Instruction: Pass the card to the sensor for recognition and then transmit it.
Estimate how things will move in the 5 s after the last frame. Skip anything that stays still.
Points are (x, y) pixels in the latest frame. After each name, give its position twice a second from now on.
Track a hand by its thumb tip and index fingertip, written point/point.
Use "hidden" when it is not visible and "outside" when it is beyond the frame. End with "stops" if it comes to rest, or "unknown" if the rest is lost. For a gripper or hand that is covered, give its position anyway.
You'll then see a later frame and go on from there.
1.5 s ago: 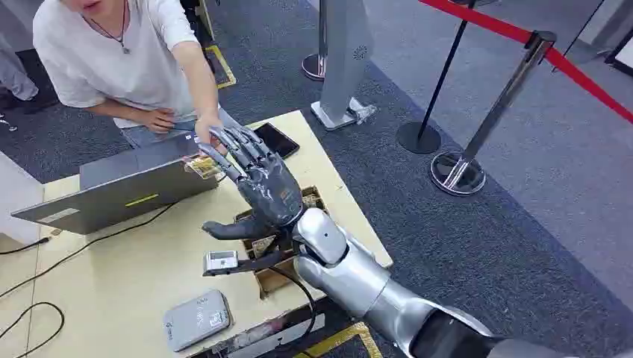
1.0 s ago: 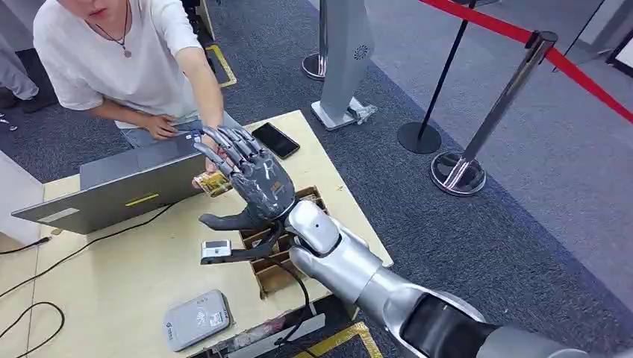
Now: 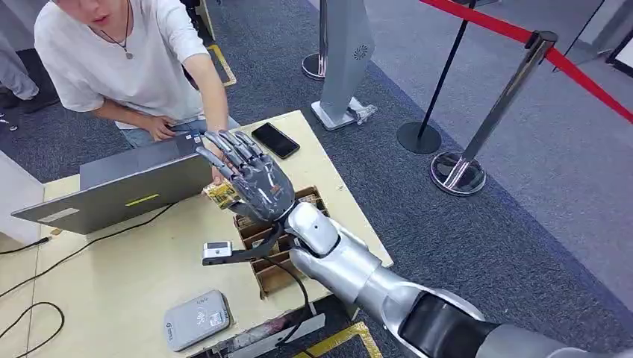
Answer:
yellow printed card: (223, 194) (225, 193) (227, 192) (228, 191) hidden (220, 181) (212, 177) (189, 214) (180, 264) (180, 288) (181, 297)
robot hand: (228, 206)/(197, 149) (229, 201)/(207, 162) (231, 197)/(217, 175) (232, 194)/(226, 186) (232, 194)/(226, 187) (230, 190)/(222, 183) (226, 184)/(218, 177) (210, 210)/(202, 207) (201, 251)/(193, 250) (198, 273)/(190, 274) (197, 285)/(189, 286)
human hand on the left: (174, 122)/(174, 136) (174, 122)/(173, 136) (173, 122)/(172, 136) (173, 123)/(171, 136) (172, 123)/(171, 136) (173, 123)/(171, 136) (142, 129)/(136, 145) (100, 148)/(88, 171) (92, 155)/(79, 179) (93, 154)/(80, 177) (94, 152)/(82, 174)
human hand on the right: (218, 184)/(208, 191) (220, 184)/(210, 194) (222, 184)/(212, 197) (224, 184)/(214, 200) (229, 183)/(217, 201) (232, 172)/(234, 183) (207, 122)/(223, 146) (179, 119)/(209, 139) (178, 131)/(206, 142) (182, 132)/(207, 141) (184, 132)/(208, 140)

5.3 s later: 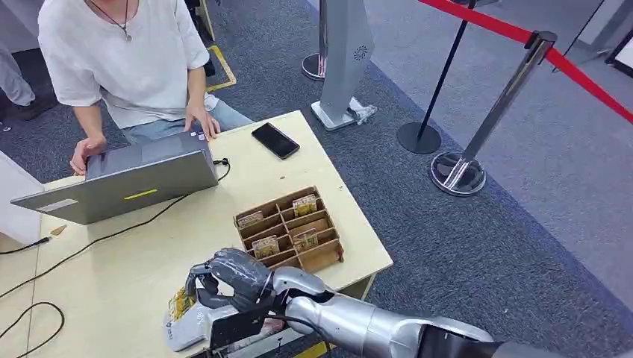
yellow printed card: (182, 303) (183, 315) (188, 322) (195, 325) (198, 324) (201, 318) (201, 315) (201, 315) (196, 310) (177, 287) (166, 231)
robot hand: (197, 293)/(189, 294) (196, 307)/(188, 306) (198, 316)/(190, 315) (201, 321)/(193, 320) (202, 320)/(194, 318) (210, 315)/(203, 312) (215, 314)/(208, 310) (216, 314)/(209, 310) (208, 309)/(200, 306) (187, 287)/(178, 284) (179, 233)/(169, 230)
human hand on the left: (94, 151)/(83, 172) (99, 151)/(85, 170) (123, 127)/(119, 146) (154, 96)/(165, 117) (167, 103)/(171, 125) (170, 115)/(172, 133) (167, 118)/(167, 136) stops
human hand on the right: (186, 132)/(209, 139) (202, 120)/(226, 125) (212, 97)/(232, 104) (221, 79)/(235, 92) (238, 108)/(248, 122) (235, 113)/(247, 124) (231, 116)/(243, 125) (228, 117)/(242, 127) (231, 104)/(244, 119) (219, 75)/(234, 96) (183, 77)/(206, 103)

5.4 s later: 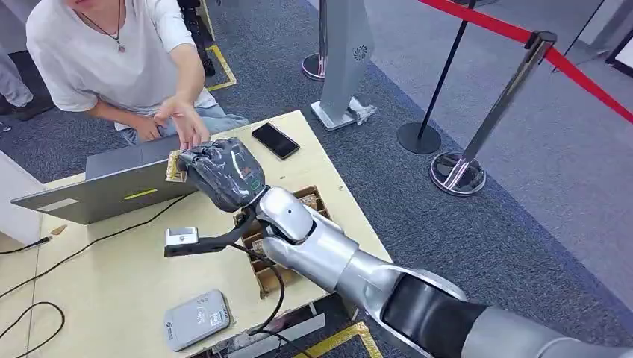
yellow printed card: (179, 166) (180, 140) (182, 115) (181, 94) (170, 93) (163, 94) (170, 99) (168, 107) (179, 115) (190, 122) (190, 122)
robot hand: (188, 172)/(180, 165) (183, 182)/(173, 152) (178, 191)/(167, 138) (177, 201)/(162, 131) (189, 210)/(165, 148) (207, 221)/(174, 166) (243, 240)/(207, 189) (275, 239)/(240, 190) (275, 240)/(242, 189) (250, 243)/(222, 191) (238, 243)/(215, 206)
human hand on the left: (163, 123)/(159, 139) (165, 119)/(162, 137) (167, 116)/(164, 134) (164, 111)/(161, 131) (141, 103)/(132, 127) (112, 110)/(98, 133) (56, 176)/(39, 182) (65, 176)/(44, 188) (67, 176)/(45, 188) (70, 175)/(46, 188) (72, 175)/(45, 188)
human hand on the right: (158, 118)/(185, 147) (169, 107)/(178, 127) (180, 96)/(172, 107) (186, 87)/(164, 91) (169, 88)/(155, 93) (157, 90)/(150, 96) (163, 94)/(158, 104) (161, 101)/(157, 111) (173, 109)/(169, 119) (186, 118)/(180, 124) (184, 117)/(179, 124)

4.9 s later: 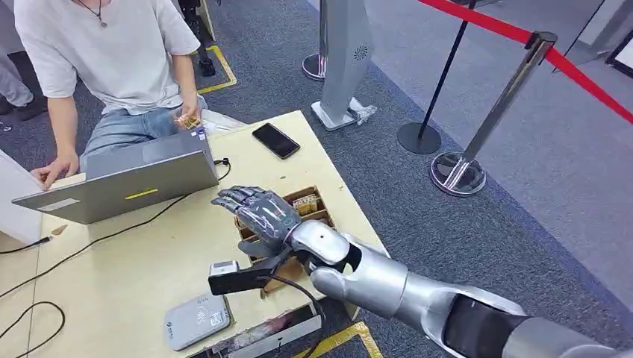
yellow printed card: (189, 122) (192, 123) (190, 129) (188, 129) (188, 129) (188, 129) (189, 127) (200, 117) (242, 94) hidden hidden
pale printed card: hidden hidden hidden (250, 219) (250, 219) (250, 220) hidden hidden (224, 179) (205, 151) (205, 148)
robot hand: (238, 244)/(212, 202) (238, 239)/(226, 218) (243, 237)/(229, 213) (249, 233)/(235, 210) (253, 232)/(240, 210) (256, 228)/(244, 210) (254, 219)/(247, 211) (248, 211)/(242, 203) (229, 178)/(223, 169) (215, 155)/(208, 146) (216, 158)/(205, 144)
human hand on the right: (183, 118)/(178, 124) (188, 119)/(185, 127) (185, 127)/(193, 133) (183, 129)/(193, 133) (183, 129)/(193, 133) (183, 129)/(193, 133) (185, 127)/(191, 131) (196, 112)/(196, 121) (240, 76)/(259, 95) (217, 117)/(201, 133) (207, 133)/(181, 139)

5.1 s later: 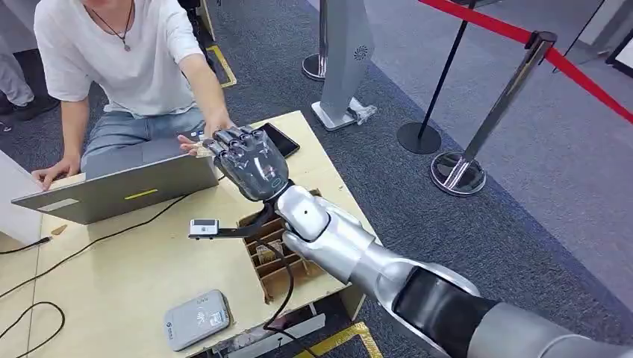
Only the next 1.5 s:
yellow printed card: hidden hidden (195, 70) (184, 121)
pale printed card: (206, 148) (218, 95) (195, 69) (184, 122)
robot hand: (217, 160)/(205, 144) (198, 191)/(190, 124) (194, 192)/(197, 134) (203, 184)/(195, 161)
human hand on the left: (70, 174)/(44, 188) (80, 165)/(56, 177) (125, 135)/(113, 146) (159, 133)/(155, 148)
human hand on the right: (206, 136)/(179, 138) (207, 90)/(182, 98) (192, 62)/(178, 70) (179, 115)/(173, 121)

